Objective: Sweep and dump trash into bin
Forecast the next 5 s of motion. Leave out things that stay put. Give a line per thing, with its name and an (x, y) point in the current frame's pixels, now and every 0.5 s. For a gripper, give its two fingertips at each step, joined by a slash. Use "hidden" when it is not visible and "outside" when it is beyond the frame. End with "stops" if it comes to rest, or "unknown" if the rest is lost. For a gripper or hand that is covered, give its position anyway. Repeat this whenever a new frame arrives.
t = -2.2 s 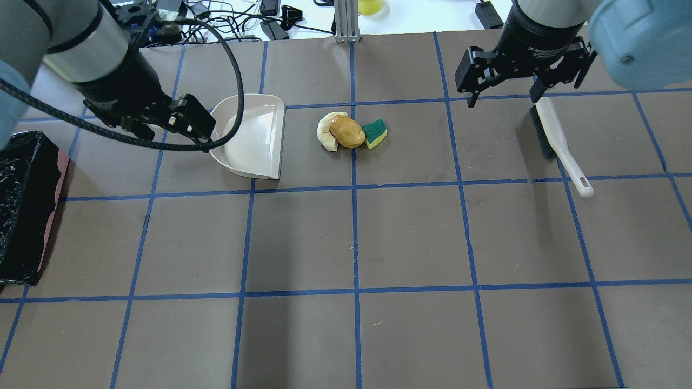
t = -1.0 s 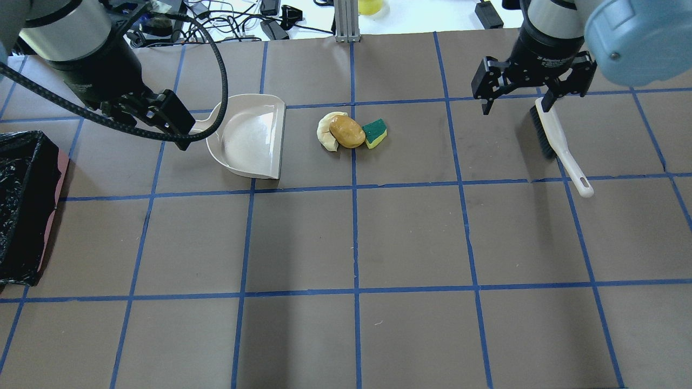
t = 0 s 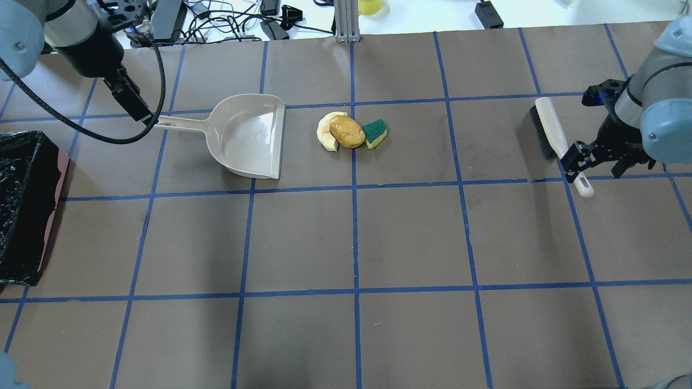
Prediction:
white hand brush with black bristles: (559, 143) (559, 143) (559, 143) (559, 143) (558, 141) (552, 131) (518, 125) (476, 130) (432, 139) (401, 138) (389, 138)
robot's left gripper: (137, 96)/(155, 125) (152, 86)/(151, 119) (162, 82)/(154, 115) (172, 98)/(164, 128) (178, 109)/(171, 136) (181, 116)/(175, 139) (180, 121)/(177, 134) stops
robot's right gripper: (568, 180)/(611, 176) (559, 185)/(599, 180) (555, 184)/(593, 179) (559, 185)/(590, 181) (567, 185)/(578, 183) (562, 173)/(574, 172) (523, 166)/(536, 164) (478, 172)/(491, 170) (435, 183)/(448, 183) (401, 184)/(413, 183) (390, 180)/(401, 180)

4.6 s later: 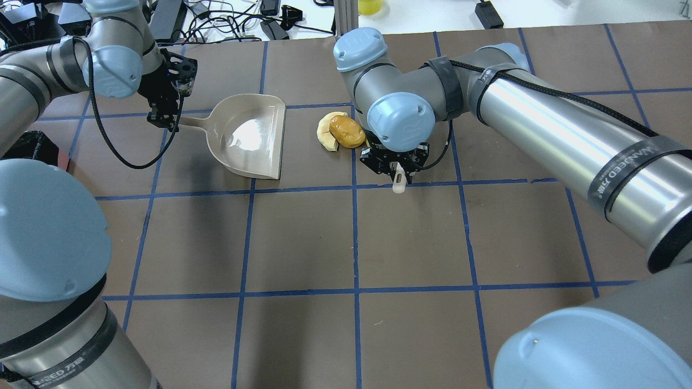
white hand brush with black bristles: (396, 138) (387, 137) (377, 138) (366, 138) (348, 140) (330, 140) (305, 142) (288, 139) (278, 133) (283, 125) (313, 115)
pale curved pastry: (329, 131) (329, 131) (327, 132) (326, 133) (312, 136) (296, 138) (274, 138) hidden hidden hidden (242, 135)
golden-brown potato: (347, 132) (345, 132) (342, 133) (339, 135) (324, 139) (308, 143) hidden hidden hidden (268, 157) (268, 157)
robot's right gripper: (398, 182)/(410, 182) (388, 180)/(400, 180) (381, 180)/(392, 180) (370, 181)/(381, 180) (351, 180)/(361, 180) (333, 184)/(344, 184) (303, 183)/(314, 184) (270, 180)/(282, 182) (251, 169)/(262, 172) (261, 161)/(273, 164) (303, 162)/(314, 163)

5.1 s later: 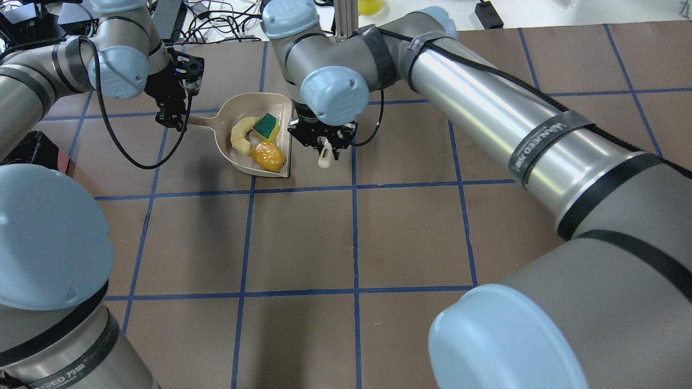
beige dustpan: (242, 133) (235, 123) (193, 122) (147, 121) (57, 133) (8, 150) (0, 168) (0, 175) (0, 179) stops
white hand brush with black bristles: (322, 112) (427, 101) (488, 115) (544, 132) (553, 136) (556, 138) (562, 140) stops
pale curved pastry: (242, 135) (235, 126) (194, 126) (148, 126) (52, 135) hidden hidden hidden hidden hidden hidden
golden-brown potato: (268, 157) (261, 146) (219, 145) (173, 145) (65, 163) hidden hidden hidden hidden hidden hidden
green and yellow sponge: (267, 128) (260, 117) (221, 115) (177, 115) (81, 128) (18, 145) hidden hidden hidden hidden hidden
robot's left gripper: (186, 122)/(184, 133) (179, 118)/(177, 128) (140, 117)/(138, 128) (82, 126)/(79, 137) outside outside outside outside outside outside outside
robot's right gripper: (324, 157)/(336, 158) (420, 146)/(432, 147) (499, 161)/(513, 161) (553, 174)/(566, 173) (564, 178)/(577, 176) (563, 178)/(575, 177) (569, 180)/(582, 179) stops

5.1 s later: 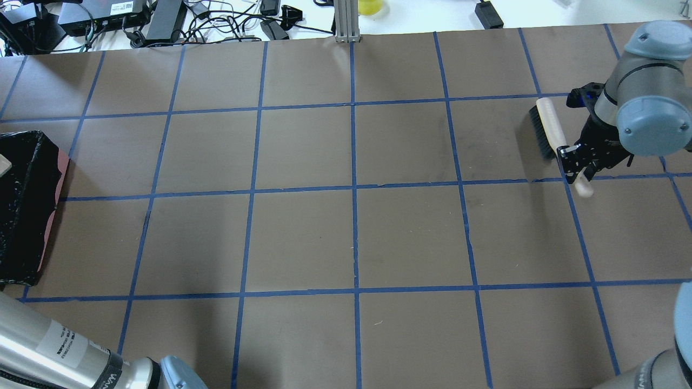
beige dustpan: (0, 182) (0, 182) (0, 182) (0, 182) (0, 179) (0, 168) (36, 148) (87, 126) (141, 108) (199, 111) (229, 118)
robot's left gripper: outside outside outside outside outside outside outside outside (85, 94)/(79, 106) (150, 100)/(146, 110) (177, 105)/(174, 115)
robot's right gripper: (568, 181)/(583, 180) (563, 181)/(590, 178) (563, 181)/(591, 178) (579, 154)/(621, 149) (598, 103)/(658, 99) (485, 92)/(547, 89) (468, 111)/(529, 107) (469, 127)/(530, 122) (468, 111)/(528, 106) stops

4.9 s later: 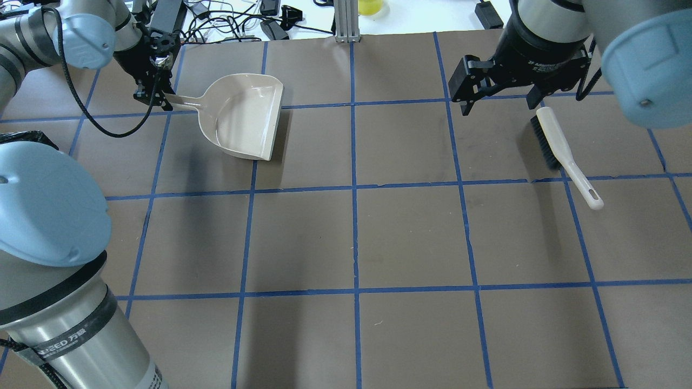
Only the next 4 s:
beige dustpan: (227, 115) (234, 126) (237, 131) stops
robot's left gripper: (174, 102)/(170, 112) (182, 114)/(178, 124) (184, 113)/(179, 126) (176, 96)/(168, 122) (151, 80)/(148, 110) (175, 69)/(191, 98) (178, 71)/(218, 88) (159, 98)/(215, 100) (147, 106)/(206, 106)

